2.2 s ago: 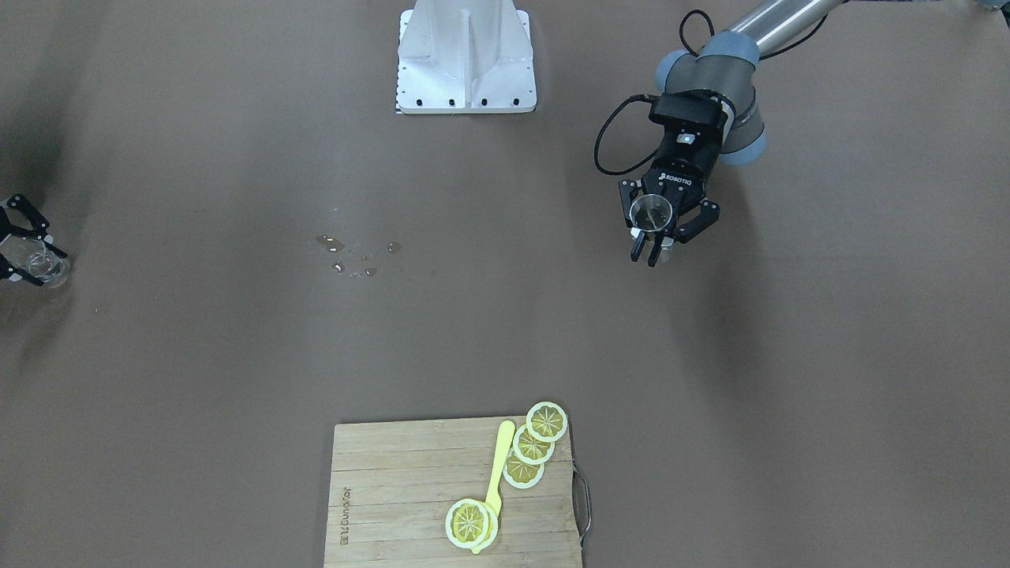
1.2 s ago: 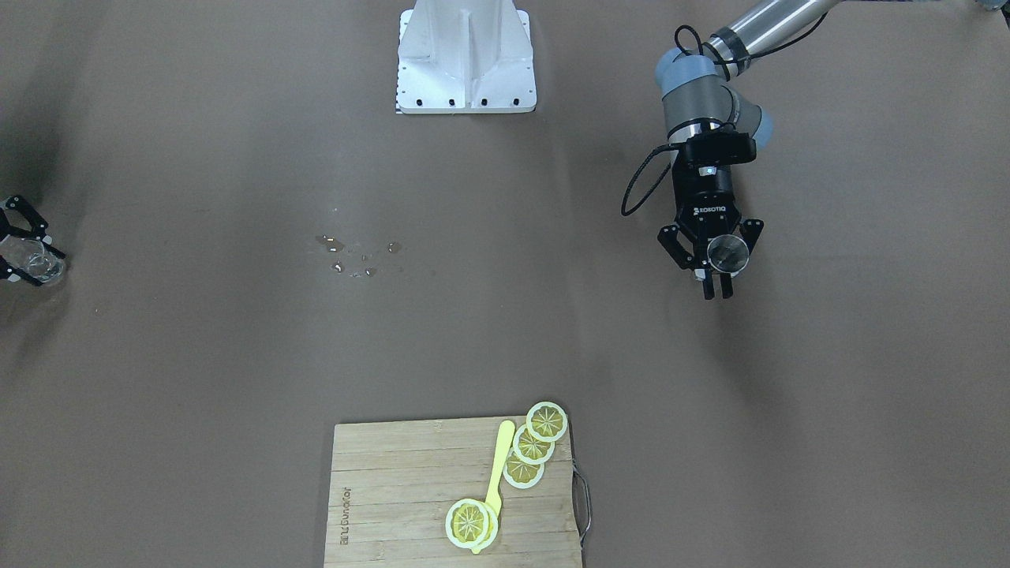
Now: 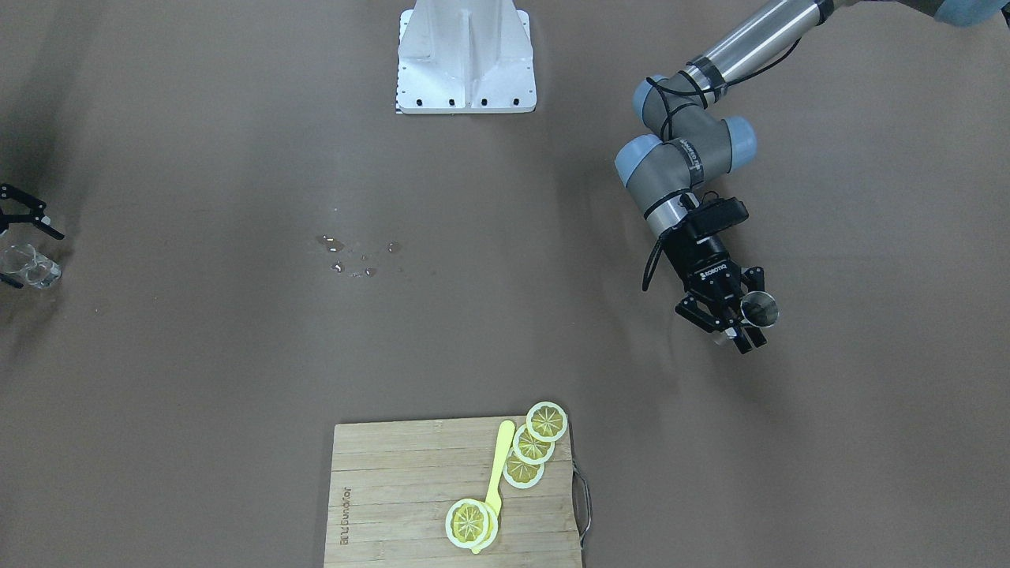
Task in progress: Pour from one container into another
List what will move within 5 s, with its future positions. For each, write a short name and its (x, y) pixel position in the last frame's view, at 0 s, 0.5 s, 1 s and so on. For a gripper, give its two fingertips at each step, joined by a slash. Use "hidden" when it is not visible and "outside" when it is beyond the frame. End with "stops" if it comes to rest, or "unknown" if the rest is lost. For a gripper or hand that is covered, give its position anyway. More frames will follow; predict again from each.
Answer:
steel jigger: (745, 320) (753, 334) (760, 347) (759, 354) (749, 355) (738, 353) (726, 351) (718, 350) (714, 351) stops
robot's left gripper: (760, 346)/(749, 351) (787, 366)/(776, 372) (784, 375)/(775, 382) (776, 379)/(766, 386) (763, 378)/(753, 385) (745, 376)/(735, 382) (737, 373)/(727, 379) (735, 373)/(724, 380) (738, 370)/(719, 381) (739, 368)/(716, 382) (745, 355)/(701, 383)
robot's right gripper: (62, 243)/(26, 287) (48, 242)/(9, 286) (17, 221)/outside outside outside outside outside outside outside outside outside

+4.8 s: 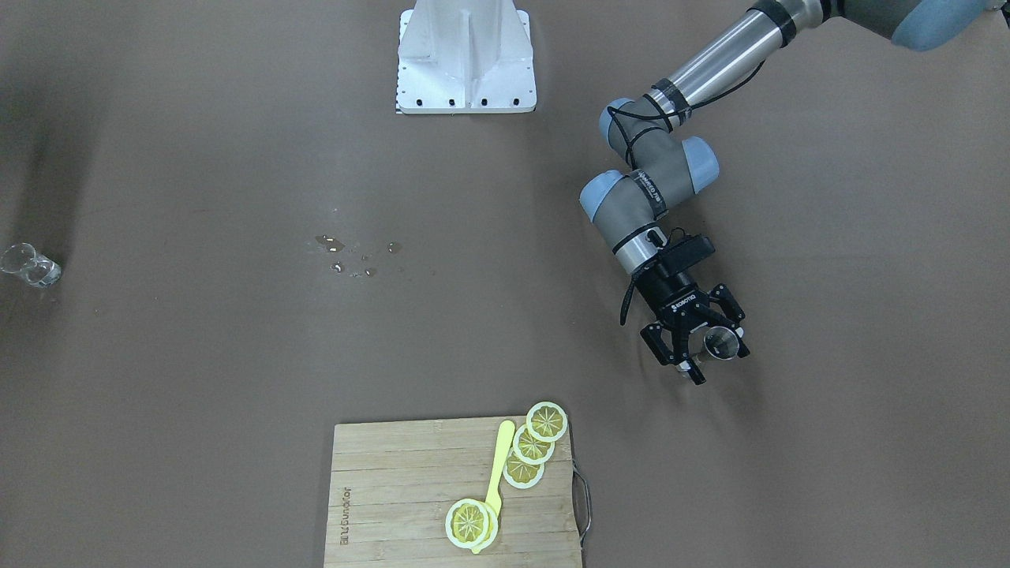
robot's left gripper: (743, 361)/(708, 383) (746, 353)/(698, 382) (741, 346)/(692, 374) (751, 329)/(698, 358) (758, 310)/(700, 338) (723, 285)/(656, 304) (663, 274)/(598, 275) (641, 261)/(580, 248) (670, 267)/(611, 242) (785, 281)/(718, 251) (939, 272)/(861, 240)

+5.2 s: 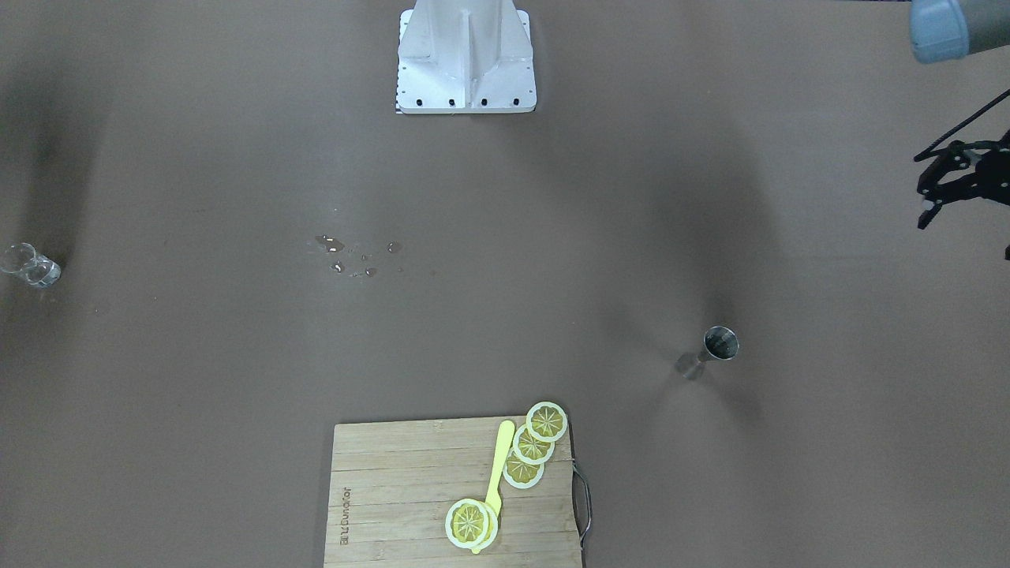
robot's left gripper: (1001, 255)/(922, 226) outside/(985, 164) outside/(1005, 128) outside/(1008, 127) outside outside outside outside outside stops

